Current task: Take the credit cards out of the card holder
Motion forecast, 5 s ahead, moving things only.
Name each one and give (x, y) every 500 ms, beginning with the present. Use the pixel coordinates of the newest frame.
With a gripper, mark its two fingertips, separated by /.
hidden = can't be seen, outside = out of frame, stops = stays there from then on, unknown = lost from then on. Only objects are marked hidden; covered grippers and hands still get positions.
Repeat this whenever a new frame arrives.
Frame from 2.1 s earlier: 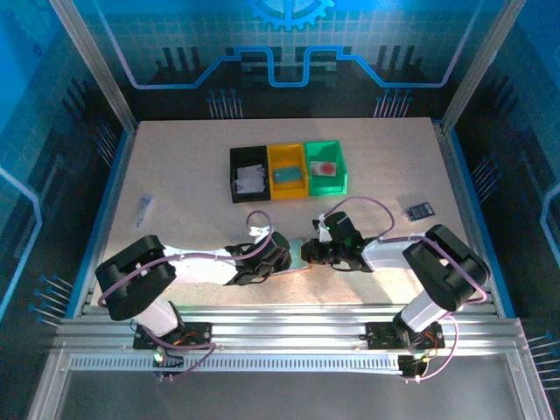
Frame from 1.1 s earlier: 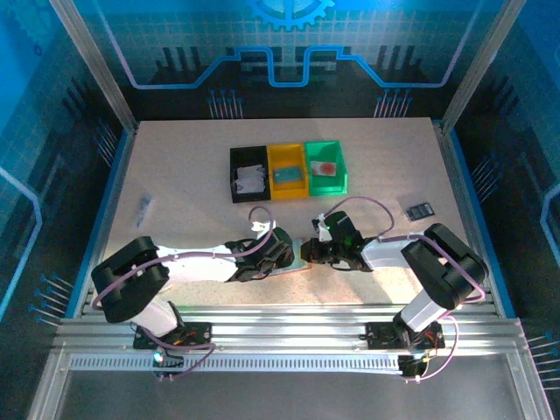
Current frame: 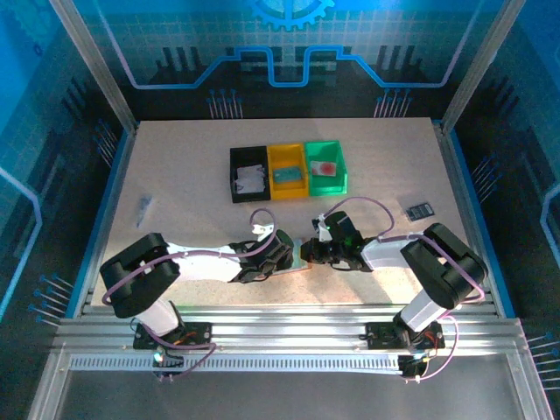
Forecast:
teal credit card: (296, 254) (295, 254) (294, 254) (294, 254) (292, 254) (289, 254) (285, 254) (282, 254) (281, 252) (285, 251) (289, 250)
robot's left gripper: (280, 257)/(287, 255) (279, 257)/(284, 256) (278, 257)/(281, 256) (279, 256)/(279, 256) (279, 255)/(279, 255) (277, 255)/(277, 255) (276, 254)/(276, 254) (274, 252)/(274, 252) (273, 249)/(273, 249) (277, 248)/(277, 248) (281, 246)/(281, 246)
robot's right gripper: (300, 254)/(300, 254) (299, 253)/(299, 253) (298, 253)/(298, 253) (298, 253)/(298, 253) (298, 253)/(298, 253) (298, 253)/(298, 253) (300, 254)/(300, 254) (302, 255)/(302, 255) (306, 258)/(306, 258) (304, 253)/(311, 253) (303, 258)/(312, 258)

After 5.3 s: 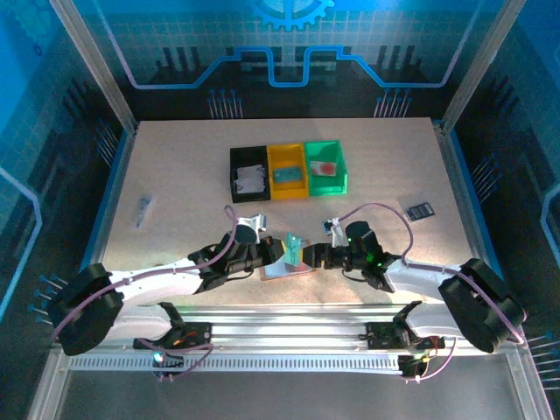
teal credit card: (292, 249) (294, 249) (295, 248) (297, 247) (299, 249) (302, 253) (298, 262) (293, 269) (291, 272) (291, 273) (289, 262)
robot's left gripper: (283, 246)/(283, 246) (285, 245)/(285, 245) (286, 245)/(286, 245) (286, 246)/(286, 246) (278, 249)/(286, 247) (258, 233)/(275, 233) (274, 244)/(286, 246) (275, 257)/(284, 258) (281, 268)/(287, 269) (282, 270)/(283, 271) (281, 263)/(281, 263)
robot's right gripper: (300, 253)/(309, 253) (295, 253)/(303, 252) (296, 251)/(301, 250) (299, 247)/(301, 247) (304, 249)/(304, 249) (307, 254)/(307, 254) (301, 263)/(301, 263) (297, 269)/(297, 269) (295, 271)/(295, 271) (294, 272)/(294, 272) (303, 255)/(307, 248)

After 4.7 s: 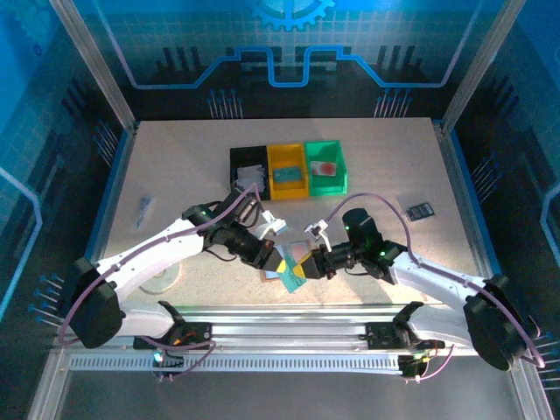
teal credit card: (291, 273) (289, 255) (292, 247) (295, 240) (295, 238) (296, 239) (297, 239) (296, 239) (298, 234) (300, 210) (301, 186)
robot's left gripper: (283, 270)/(283, 270) (281, 253)/(281, 253) (284, 245)/(284, 245) (289, 241)/(289, 241) (287, 240)/(287, 240) (288, 240)/(288, 240) (289, 240)/(289, 240) (286, 243)/(291, 241) (269, 243)/(291, 240) (229, 209)/(260, 211) (207, 222)/(240, 226)
robot's right gripper: (295, 271)/(295, 269) (311, 253)/(316, 244) (309, 252)/(314, 247) (304, 249)/(308, 246) (306, 248)/(310, 245) (305, 249)/(310, 246) (306, 247)/(308, 246) (306, 246)/(306, 246) (310, 242)/(310, 242) (318, 220)/(318, 220) (313, 193)/(313, 193)

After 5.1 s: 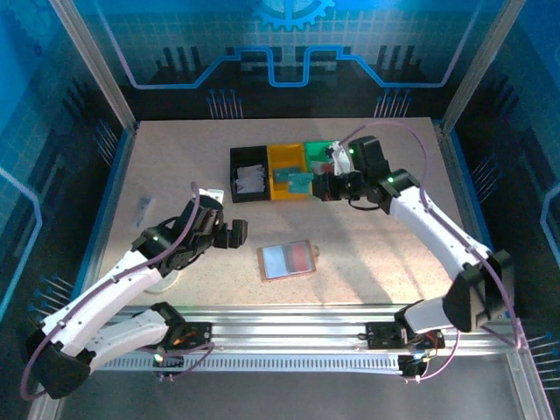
teal credit card: (301, 183) (295, 169) (289, 166) (288, 168) (288, 171) (287, 174) stops
robot's left gripper: (207, 221)/(240, 226) (206, 218)/(239, 223) (205, 219)/(239, 224) (206, 219)/(239, 224) (205, 218)/(239, 223) (205, 218)/(239, 223) (205, 218)/(238, 222) (205, 218)/(238, 222) (204, 217)/(238, 222) (219, 225)/(250, 232) (234, 234)/(264, 237)
robot's right gripper: (311, 189)/(311, 189) (301, 172)/(301, 172) (293, 167)/(293, 167) (291, 173)/(291, 173) (289, 176)/(289, 176) (289, 176)/(289, 176) (287, 176)/(291, 176) (287, 167)/(295, 167) (294, 156)/(307, 156) (304, 232)/(319, 230) (309, 256)/(322, 253)

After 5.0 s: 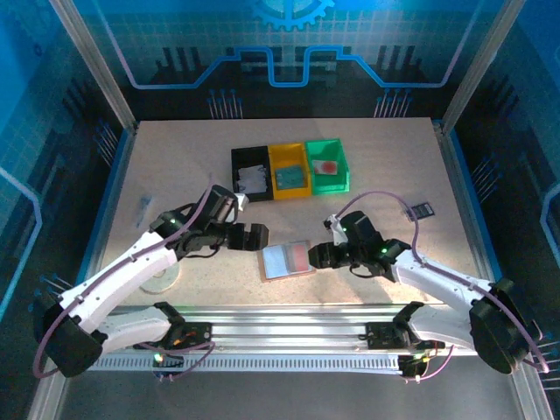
robot's left gripper: (234, 235)/(264, 238) (245, 258)/(274, 253) (257, 257)/(282, 249) (268, 258)/(288, 251) (272, 258)/(287, 252) (262, 265)/(277, 260) (261, 269)/(276, 264) (264, 267)/(278, 263) stops
robot's right gripper: (310, 256)/(322, 254) (304, 258)/(315, 256) stops

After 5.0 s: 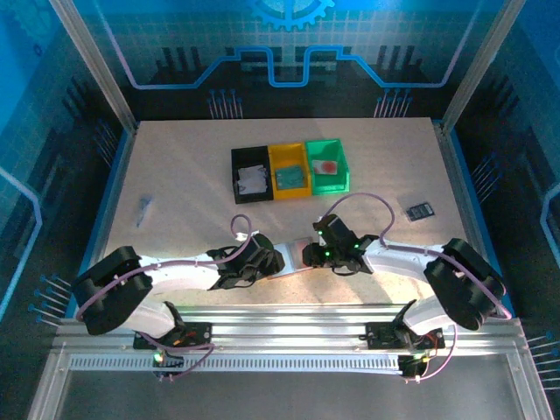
robot's right gripper: (306, 257)/(313, 257) (307, 257)/(314, 257) (309, 259)/(316, 258) (307, 260)/(315, 259) (309, 260)/(314, 259) (308, 259)/(313, 259) (307, 258)/(311, 258) (307, 256)/(308, 256) (305, 255)/(305, 255) (301, 255)/(302, 255) (293, 257)/(295, 257)

